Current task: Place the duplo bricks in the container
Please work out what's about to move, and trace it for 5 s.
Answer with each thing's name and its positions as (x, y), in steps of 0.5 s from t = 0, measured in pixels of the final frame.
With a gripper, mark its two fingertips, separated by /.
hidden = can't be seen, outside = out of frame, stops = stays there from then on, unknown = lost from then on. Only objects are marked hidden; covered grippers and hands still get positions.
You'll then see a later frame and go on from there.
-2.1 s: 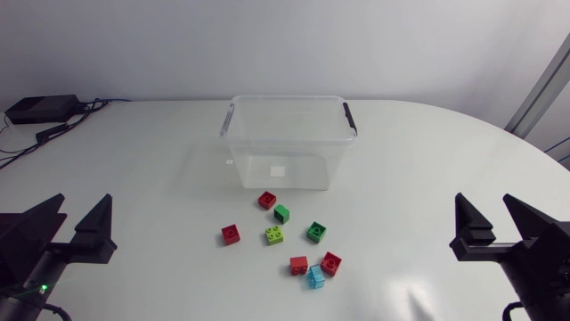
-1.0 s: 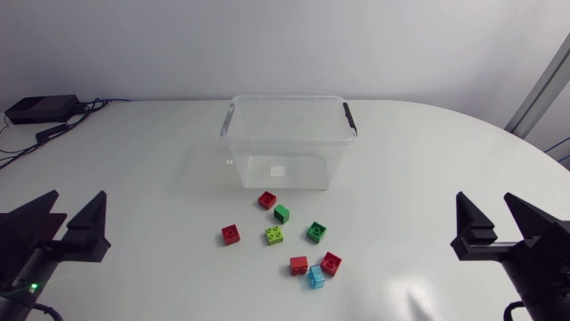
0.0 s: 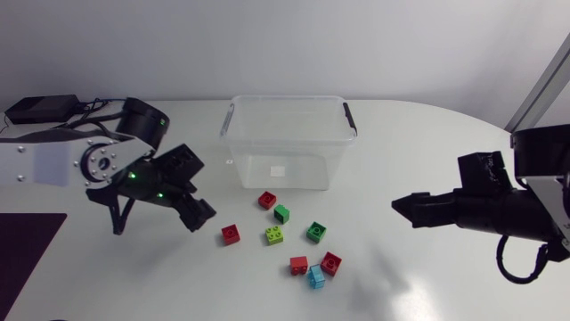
red duplo brick: (231, 235) (231, 235) (232, 223) (245, 103) (258, 133) (268, 157) stops
red duplo brick: (330, 263) (330, 263) (331, 263) (332, 258) (334, 173) (329, 116) (300, 159) stops
red duplo brick: (298, 266) (298, 266) (298, 266) (298, 266) (298, 266) (298, 266) (298, 266) (298, 267) (293, 260) (258, 137) (266, 85)
robot's left gripper: (195, 196)/(215, 222) (225, 229)/(231, 259) (233, 245)/(234, 258) (255, 115)/(260, 128) (264, 104)/(280, 121) (260, 116)/(282, 152) (295, 235)/(300, 280) (297, 256)/(298, 291) (289, 275)/(289, 288) (258, 148)/(262, 159) (265, 94)/(271, 102)
robot's right gripper: (389, 206)/(423, 204) (352, 253)/(376, 228) (332, 281)/(351, 250) (333, 268)/(340, 257) (349, 182)/(359, 173) (325, 114)/(336, 109) (314, 130)/(342, 115) (340, 236)/(369, 206) (330, 280)/(355, 245) (313, 288)/(336, 255) (314, 274)/(324, 262)

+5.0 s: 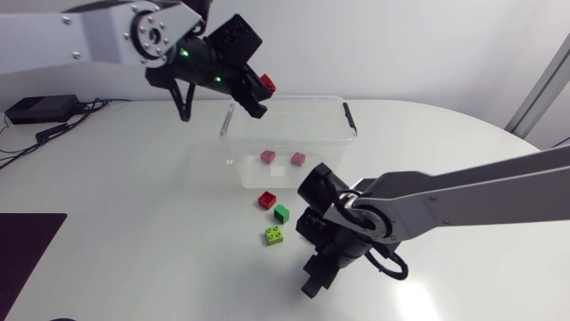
red duplo brick: (266, 85) (284, 160) stops
light blue duplo brick: hidden hidden hidden (303, 155) (293, 166) stops
lime green duplo brick: (274, 235) (274, 235) (274, 235) (274, 235) (273, 240) (263, 189) (263, 102) (270, 146) (268, 177) stops
green duplo brick: hidden (316, 232) (316, 232) (316, 232) (316, 232) (316, 232) (324, 225) (336, 169) (334, 143) (325, 153) (320, 159)
robot's left gripper: (265, 94)/(271, 102) (254, 96)/(275, 119) (237, 185)/(251, 223) (266, 231)/(273, 269) (273, 232)/(278, 257) (263, 204)/(266, 218) (260, 98)/(268, 108) (258, 103)/(280, 124) (224, 151)/(249, 181) (246, 199)/(266, 226) (250, 193)/(273, 215)
robot's right gripper: (314, 274)/(324, 262) (340, 178)/(353, 168) (316, 110)/(329, 104) (309, 130)/(338, 116) (326, 240)/(352, 211) (314, 251)/(335, 224) (317, 242)/(325, 231) (337, 172)/(347, 162) (320, 124)/(331, 117) (307, 117)/(330, 106) (314, 170)/(344, 149)

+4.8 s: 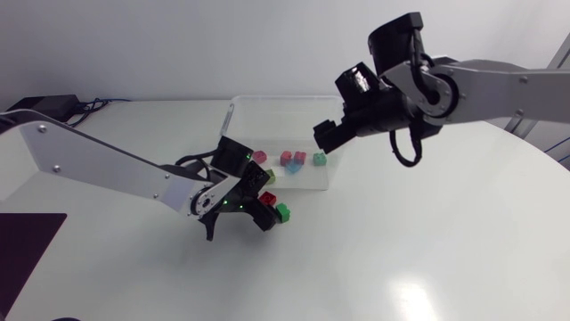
red duplo brick: (267, 200) (263, 198) (250, 192) (213, 152) (219, 76) (255, 88) (274, 153) stops
green duplo brick: (282, 213) (283, 213) (283, 212) (282, 211) hidden hidden hidden (306, 172) (313, 178) stops
robot's left gripper: (251, 194)/(273, 218) (251, 190)/(274, 210) (243, 203)/(252, 210) (209, 161)/(221, 170) (214, 83)/(227, 91) (252, 84)/(266, 92) (237, 111)/(264, 130) (176, 98)/(214, 126) (109, 94)/(158, 120) (55, 112)/(115, 135) (19, 139)/(87, 155)
robot's right gripper: (314, 140)/(344, 123) (313, 217)/(340, 192) (292, 232)/(318, 209) (270, 214)/(291, 197) (281, 217)/(291, 209) (318, 184)/(327, 179) (336, 99)/(346, 95) (300, 125)/(321, 116) (347, 94)/(389, 77) (437, 104)/(496, 86) (477, 148)/(543, 134)

